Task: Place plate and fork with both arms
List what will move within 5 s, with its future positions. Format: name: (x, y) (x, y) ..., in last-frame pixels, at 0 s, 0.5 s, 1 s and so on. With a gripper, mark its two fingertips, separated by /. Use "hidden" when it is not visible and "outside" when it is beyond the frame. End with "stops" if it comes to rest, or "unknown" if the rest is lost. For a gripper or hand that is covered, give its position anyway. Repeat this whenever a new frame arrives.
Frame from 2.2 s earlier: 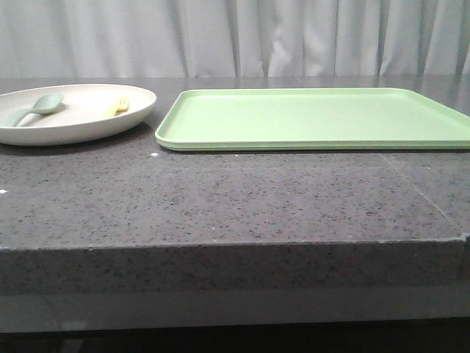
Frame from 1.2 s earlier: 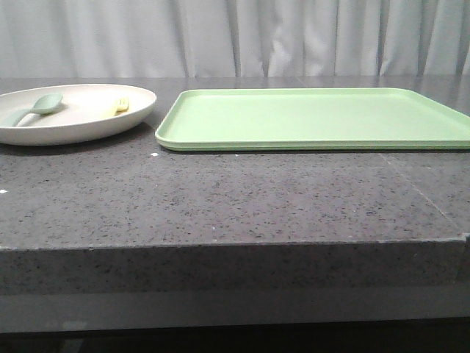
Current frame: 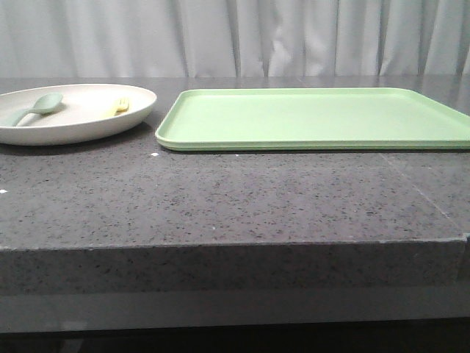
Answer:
cream round plate: (70, 114) (70, 114) (70, 114) (70, 114) (70, 114) (70, 114) (71, 111) (74, 106) (110, 92) (191, 66) (226, 78)
yellow plastic fork: (115, 110) (115, 110) (115, 110) (115, 110) (115, 110) (115, 110) (116, 109) (118, 109) (154, 97) (235, 69) (267, 80)
pale green spoon: (33, 110) (33, 110) (33, 110) (33, 110) (33, 110) (33, 110) (35, 105) (38, 98) (76, 84) (159, 60) (193, 71)
robot's left gripper: outside outside outside outside outside outside outside outside (10, 62)/(12, 61) (109, 56)/(111, 55) (178, 84)/(179, 83)

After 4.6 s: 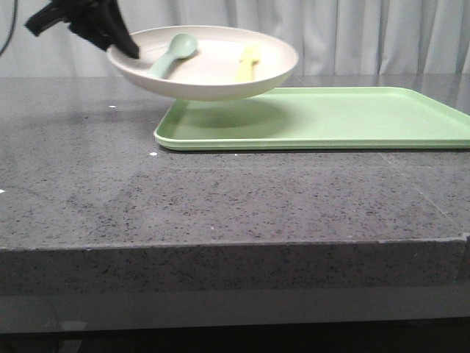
cream round plate: (203, 63) (230, 81) (258, 99) (264, 105) stops
yellow plastic fork: (247, 65) (270, 82) (294, 100) (300, 106) stops
pale green spoon: (172, 56) (196, 74) (221, 91) (228, 101) stops
robot's left gripper: (125, 53)/(127, 52) (182, 91)/(184, 90) (187, 96)/(189, 95) (177, 102)/(202, 87) outside outside outside outside stops
robot's right gripper: outside outside outside outside outside outside outside outside (333, 1)/(383, 3) (300, 48)/(344, 44) (296, 68)/(337, 67)

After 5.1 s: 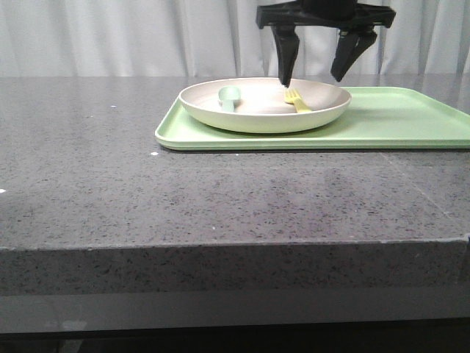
yellow plastic fork: (300, 106) (300, 106) (300, 106) (295, 106) (294, 105) (320, 39) (380, 58) (429, 87) (420, 101) (411, 116) (410, 118)
robot's right gripper: (294, 72)/(335, 71) (287, 92)/(319, 91) (286, 98)/(316, 98) (291, 99)/(305, 99) (292, 100)/(303, 100) (310, 39)/(322, 40) (392, 8)/(405, 9) (420, 83)/(427, 84) (399, 108)/(406, 110) (391, 107)/(424, 112) (436, 2)/outside

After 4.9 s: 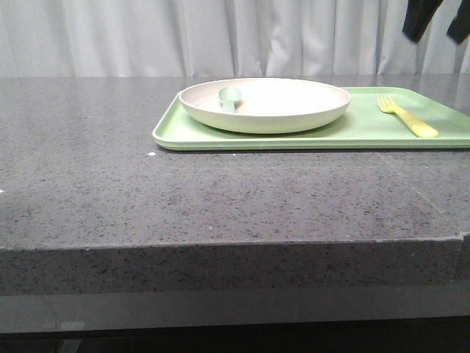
robot's right gripper: (417, 35)/(455, 39) outside outside outside outside stops

